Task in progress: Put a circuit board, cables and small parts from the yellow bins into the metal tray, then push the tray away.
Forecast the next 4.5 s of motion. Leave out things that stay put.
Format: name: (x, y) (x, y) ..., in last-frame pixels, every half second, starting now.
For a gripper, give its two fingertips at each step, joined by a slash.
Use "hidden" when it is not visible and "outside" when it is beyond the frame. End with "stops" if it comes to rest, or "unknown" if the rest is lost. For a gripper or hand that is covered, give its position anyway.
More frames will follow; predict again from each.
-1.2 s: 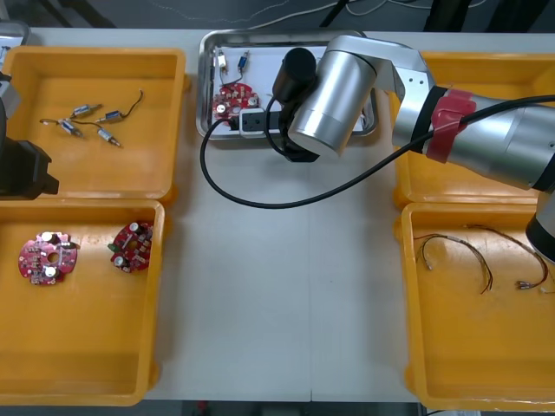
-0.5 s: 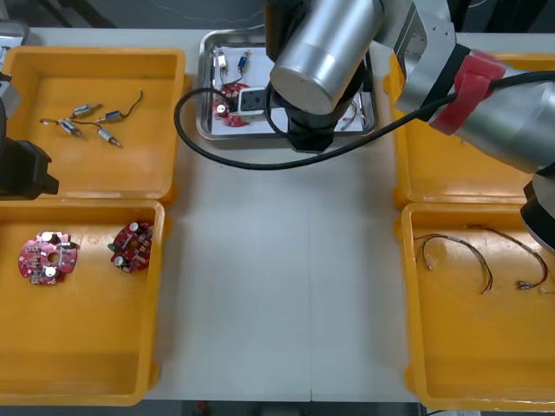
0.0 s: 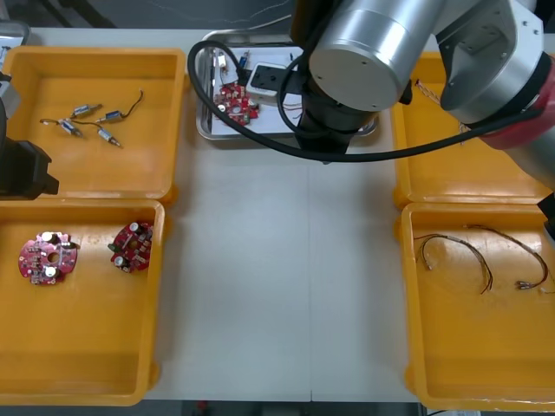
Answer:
robot's right gripper: (311, 151)/(322, 121) (373, 166)/(396, 141) (438, 183)/(470, 170) (518, 211)/(553, 212) (553, 224)/outside (549, 232)/outside (526, 238)/outside (532, 250)/outside stops

